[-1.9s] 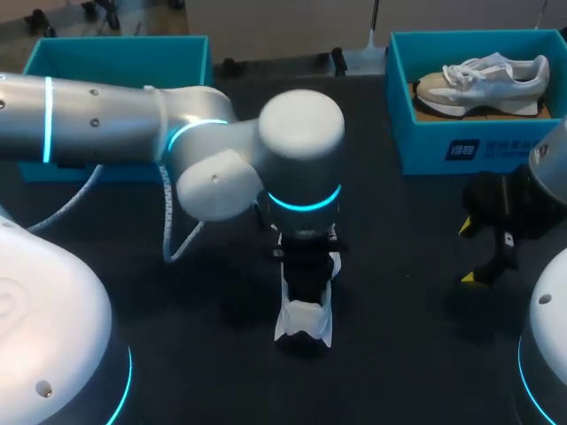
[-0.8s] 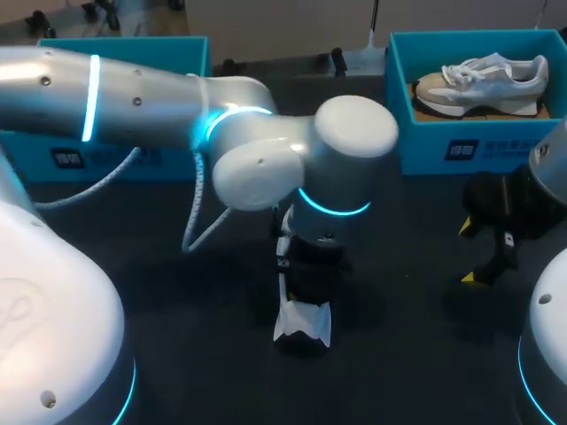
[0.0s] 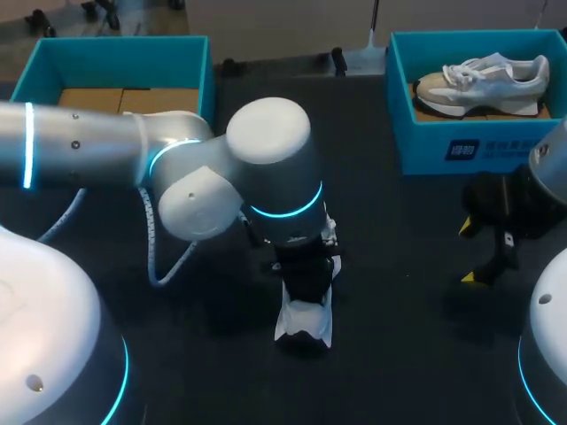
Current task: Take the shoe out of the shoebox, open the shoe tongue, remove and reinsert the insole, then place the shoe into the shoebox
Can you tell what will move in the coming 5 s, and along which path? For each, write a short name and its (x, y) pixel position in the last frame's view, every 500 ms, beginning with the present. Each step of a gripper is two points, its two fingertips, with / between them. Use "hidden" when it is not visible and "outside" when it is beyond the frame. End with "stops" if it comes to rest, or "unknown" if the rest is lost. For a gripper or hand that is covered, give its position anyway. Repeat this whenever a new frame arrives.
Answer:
robot's left gripper: (312, 289)/(312, 289) (324, 293)/(323, 293) (317, 301)/(317, 301) (319, 301)/(318, 301) (309, 295)/(308, 295) (303, 322)/(303, 322) (303, 322)/(302, 322) (309, 293)/(308, 293) (310, 299)/(310, 299) (305, 327)/(304, 327) (301, 291)/(301, 291)

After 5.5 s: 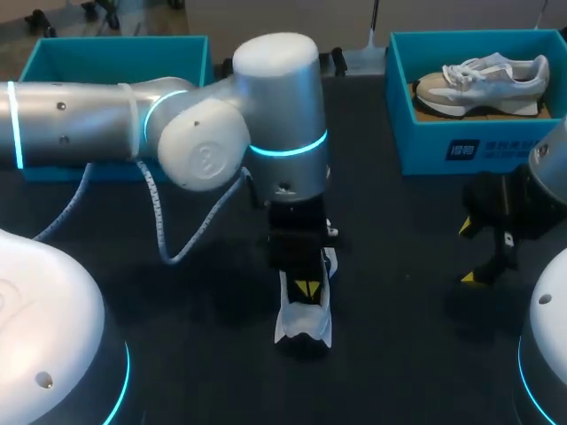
white sneaker: (305, 274) (301, 277) (291, 280) stops
robot's left gripper: (311, 290)/(310, 290) (308, 326)/(307, 326) (296, 332)/(296, 332) (288, 305)/(287, 305) (301, 289)/(300, 289) (286, 308)/(285, 308) (285, 299)/(284, 299) (302, 290)/(302, 290) (308, 320)/(308, 320) (303, 339)/(302, 339) (294, 311)/(293, 311)

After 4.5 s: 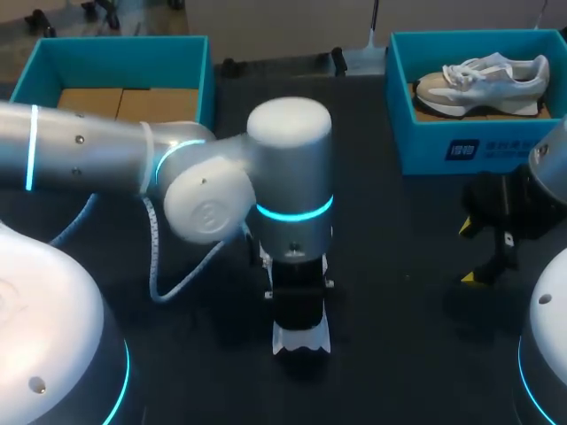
robot's left gripper: (303, 339)/(302, 339) (294, 311)/(293, 311) (298, 308)/(297, 308) (299, 327)/(299, 327) (304, 351)/(303, 351) (299, 338)/(298, 338) (298, 316)/(297, 316) (301, 293)/(301, 293) (301, 298)/(301, 298) (297, 298)/(297, 298) (297, 303)/(297, 303)

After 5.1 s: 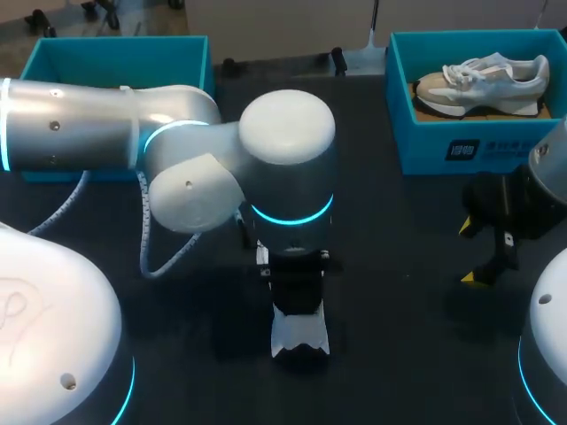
robot's left gripper: (297, 299)/(296, 300) (305, 293)/(279, 295) (319, 280)/(268, 284) (314, 265)/(264, 270) (309, 247)/(259, 253) (297, 227)/(249, 234) (308, 223)/(260, 230) (311, 222)/(263, 229) (312, 221)/(264, 228) (315, 205)/(267, 209) (298, 207)/(283, 208)

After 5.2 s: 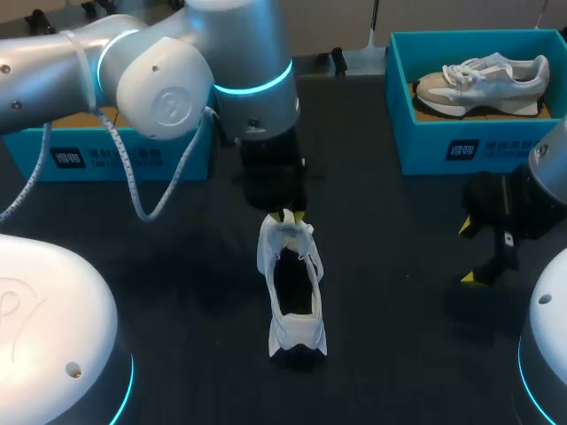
robot's left gripper: (296, 219)/(283, 219) (298, 248)/(288, 248) (287, 224)/(274, 225) (302, 250)/(290, 251) (299, 233)/(285, 235) (309, 242)/(295, 241) (294, 259)/(281, 257) (307, 256)/(294, 255) (299, 277)/(286, 276) (301, 251)/(273, 257) (311, 249)/(256, 261)

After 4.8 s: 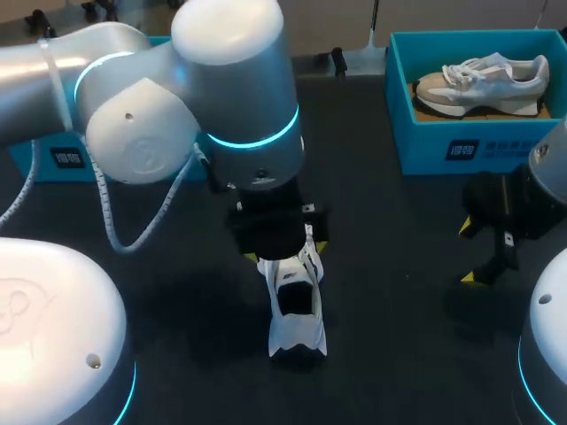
white sneaker: (291, 284) (291, 284) (291, 284) (291, 284) (291, 284) (291, 284) (291, 284) (291, 284) (291, 284) (292, 272) (295, 243)
black insole: (293, 284) (293, 284) (293, 284) (293, 284) (293, 284) (293, 284) (293, 284) (293, 284) (293, 284) (294, 273) (297, 244)
robot's left gripper: (313, 248)/(261, 257) (310, 257)/(256, 276) (314, 278)/(275, 310) (311, 283)/(299, 322) (303, 283)/(306, 327) (300, 302)/(304, 349) (301, 315)/(306, 363) (303, 330)/(309, 369) (295, 330)/(301, 360) (298, 342)/(300, 355) (300, 327)/(302, 338)

